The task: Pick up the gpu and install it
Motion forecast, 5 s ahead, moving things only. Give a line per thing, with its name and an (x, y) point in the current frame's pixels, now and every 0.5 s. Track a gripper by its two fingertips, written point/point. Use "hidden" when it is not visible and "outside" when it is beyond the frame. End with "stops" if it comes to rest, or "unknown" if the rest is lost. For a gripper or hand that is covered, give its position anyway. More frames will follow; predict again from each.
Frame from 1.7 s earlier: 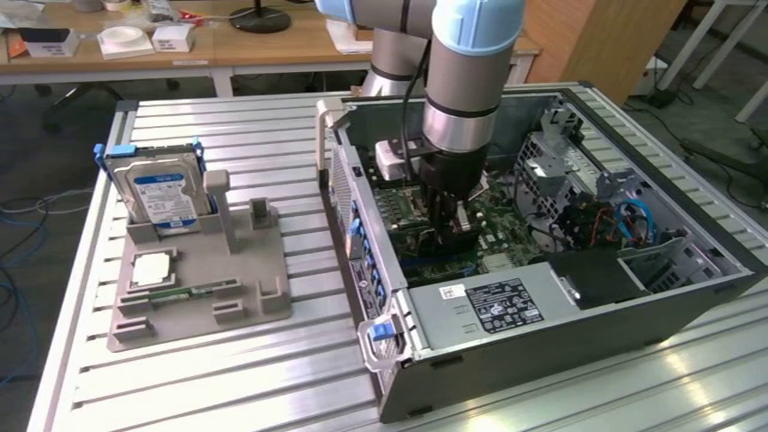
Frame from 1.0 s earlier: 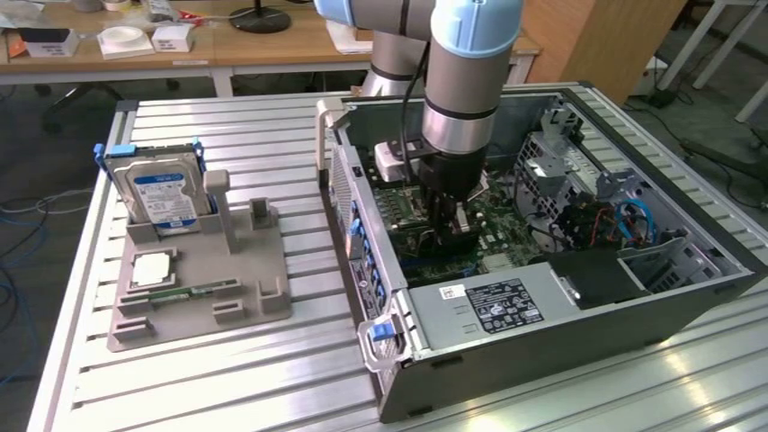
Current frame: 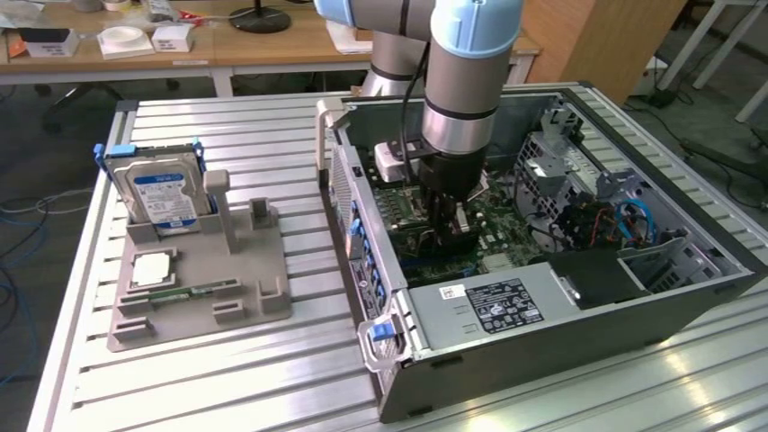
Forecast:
gripper: (432, 243)/(436, 252) (432, 242)/(436, 251) (431, 236)/(438, 251) (432, 231)/(440, 247) (434, 226)/(441, 242) (435, 221)/(443, 236) (436, 217)/(444, 233) (439, 221)/(442, 226) stops

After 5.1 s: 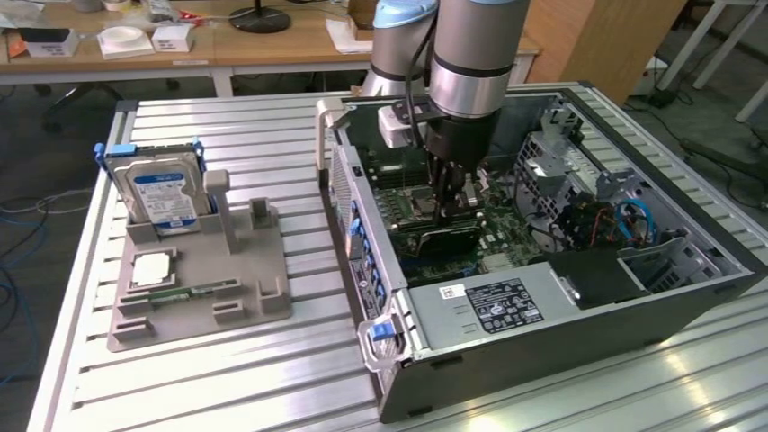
gripper: (441, 223)/(441, 223) (434, 224)/(434, 224) (427, 225)/(427, 225) (418, 227)/(418, 227) (407, 229)/(407, 229) (404, 230)/(405, 230) (406, 224)/(406, 224) (403, 222)/(403, 222) (399, 222)/(399, 222) (396, 217)/(396, 218) (391, 215)/(391, 215)

